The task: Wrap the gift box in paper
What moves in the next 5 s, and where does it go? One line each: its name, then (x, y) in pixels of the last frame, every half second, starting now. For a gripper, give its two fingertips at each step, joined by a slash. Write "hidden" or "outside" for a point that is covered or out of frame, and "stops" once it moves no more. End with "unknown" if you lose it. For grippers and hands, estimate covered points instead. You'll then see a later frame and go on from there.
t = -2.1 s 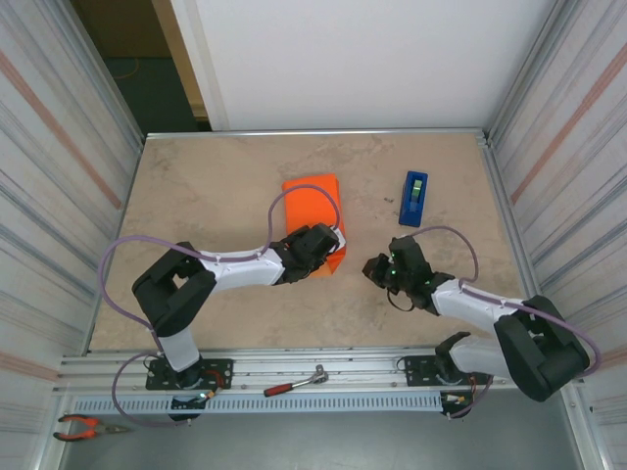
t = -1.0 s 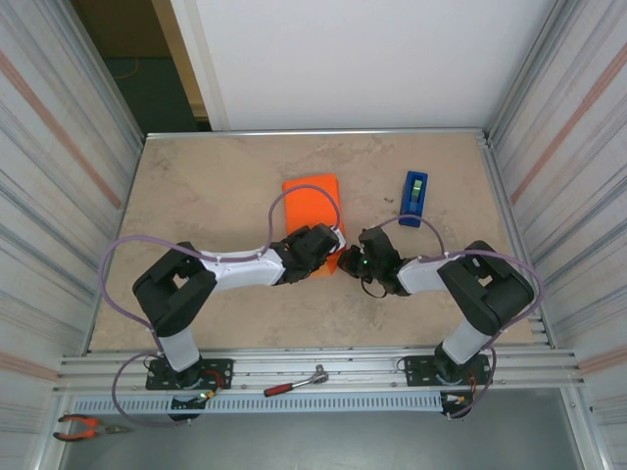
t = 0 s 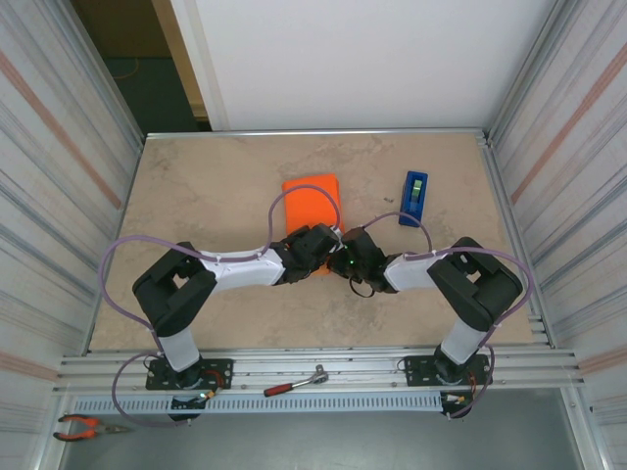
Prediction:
robot's left gripper: (307, 235)/(315, 251) (307, 235)/(315, 251) (307, 235)/(315, 251) (307, 235)/(315, 251) (307, 235)/(315, 251) (306, 235)/(316, 253) (288, 220)/(307, 237) (251, 248)/(266, 249) (268, 266)/(276, 265) (262, 256)/(277, 255) (275, 252)/(287, 253)
robot's right gripper: (330, 261)/(330, 261) (330, 274)/(330, 274) (350, 261)/(350, 261) (337, 256)/(337, 256) (333, 259)/(333, 259) (332, 259)/(332, 259) (333, 261)/(333, 261) (333, 262)/(333, 262) (331, 263)/(331, 263) stops

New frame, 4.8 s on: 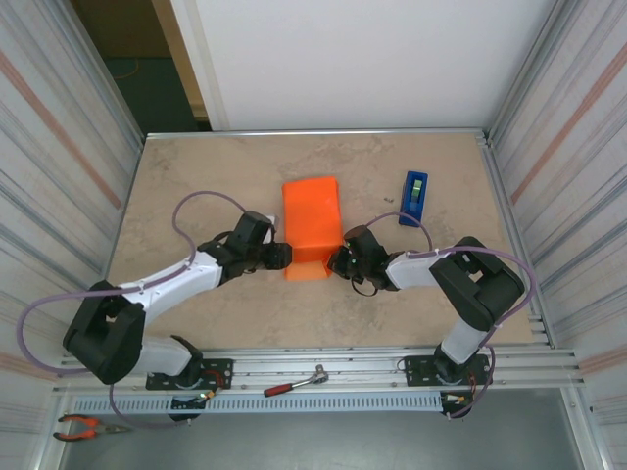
robot's left gripper: (274, 253)/(288, 253) (275, 252)/(285, 252) (277, 250)/(282, 251) (279, 251)/(279, 251) (277, 251)/(279, 251) (258, 248)/(268, 248) (267, 263)/(268, 263) (283, 266)/(283, 266) (283, 264)/(283, 264) (282, 257)/(282, 257) (267, 272)/(278, 272)

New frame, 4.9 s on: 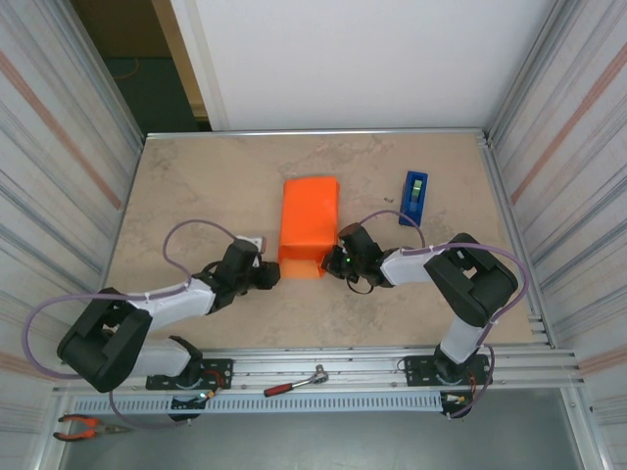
robot's left gripper: (267, 269)/(277, 269) (269, 273)/(279, 274) (280, 268)/(280, 268) (285, 261)/(285, 261) (290, 257)/(290, 257) (295, 253)/(295, 253) (300, 258)/(304, 257) (292, 254)/(298, 253) (269, 251)/(269, 251) (288, 255)/(289, 255) (299, 257)/(299, 257)

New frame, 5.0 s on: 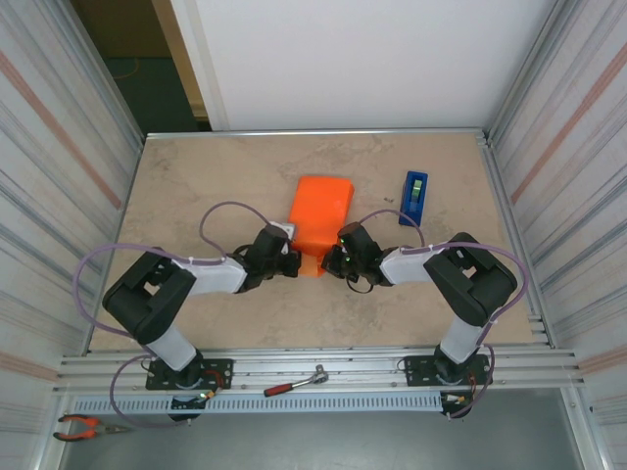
robot's left gripper: (299, 257)/(299, 257) (295, 262)/(295, 262) (275, 260)/(281, 260) (286, 263)/(286, 263) (287, 252)/(287, 252) (292, 251)/(292, 251) (292, 255)/(293, 255) (288, 247)/(288, 247) (279, 220)/(287, 218) (285, 226)/(294, 223) (285, 228)/(294, 226)
robot's right gripper: (324, 264)/(324, 264) (324, 264)/(324, 264) (325, 265)/(325, 265) (325, 265)/(325, 265) (325, 265)/(325, 265) (324, 265)/(324, 265) (325, 265)/(325, 265) (325, 265)/(325, 265) (328, 261)/(328, 261) (335, 230)/(335, 230) (329, 243)/(329, 243)

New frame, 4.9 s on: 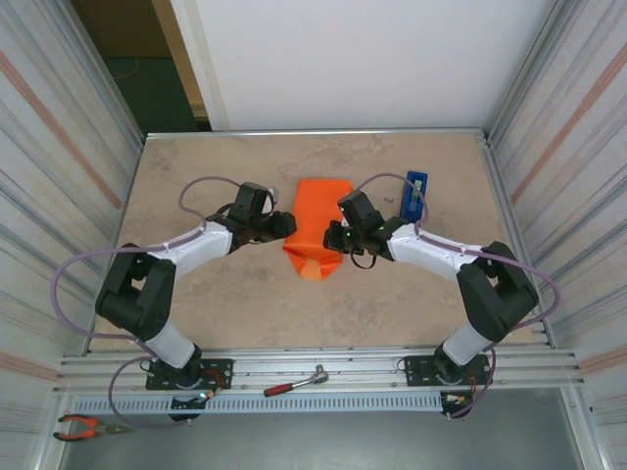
robot's left gripper: (285, 228)/(294, 225) (285, 229)/(295, 227) (287, 235)/(297, 233) (289, 244)/(299, 241) (265, 240)/(274, 237) (266, 262)/(267, 262) (282, 263)/(282, 263) (289, 260)/(289, 260) (284, 257)/(284, 257) (289, 235)/(292, 235) (296, 221)/(302, 221)
robot's right gripper: (327, 240)/(327, 240) (333, 238)/(333, 238) (357, 228)/(357, 228) (349, 228)/(349, 228) (361, 244)/(361, 244) (332, 265)/(332, 265) (331, 265)/(331, 265) (331, 264)/(331, 264) (332, 265)/(332, 265) (330, 227)/(330, 227) (332, 237)/(332, 237)

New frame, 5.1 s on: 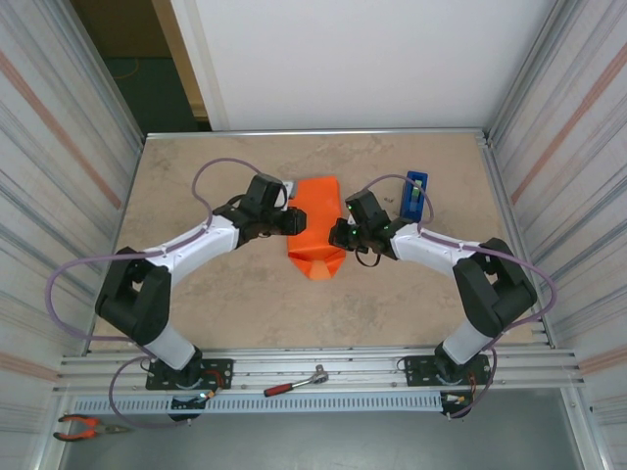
robot's left gripper: (297, 221)/(304, 221) (298, 219)/(305, 220) (282, 223)/(288, 223) (278, 225)/(284, 225) (277, 225)/(283, 225) (277, 225)/(283, 225) (274, 228)/(281, 228) (264, 268)/(275, 267) (277, 268)/(290, 271) (279, 265)/(292, 270) (281, 270)/(294, 276)
robot's right gripper: (332, 237)/(332, 237) (332, 249)/(339, 250) (324, 279)/(324, 279) (303, 274)/(303, 274) (304, 273)/(304, 273) (304, 274)/(304, 274) (312, 281)/(312, 281) (308, 217)/(308, 217) (303, 234)/(303, 234) stops

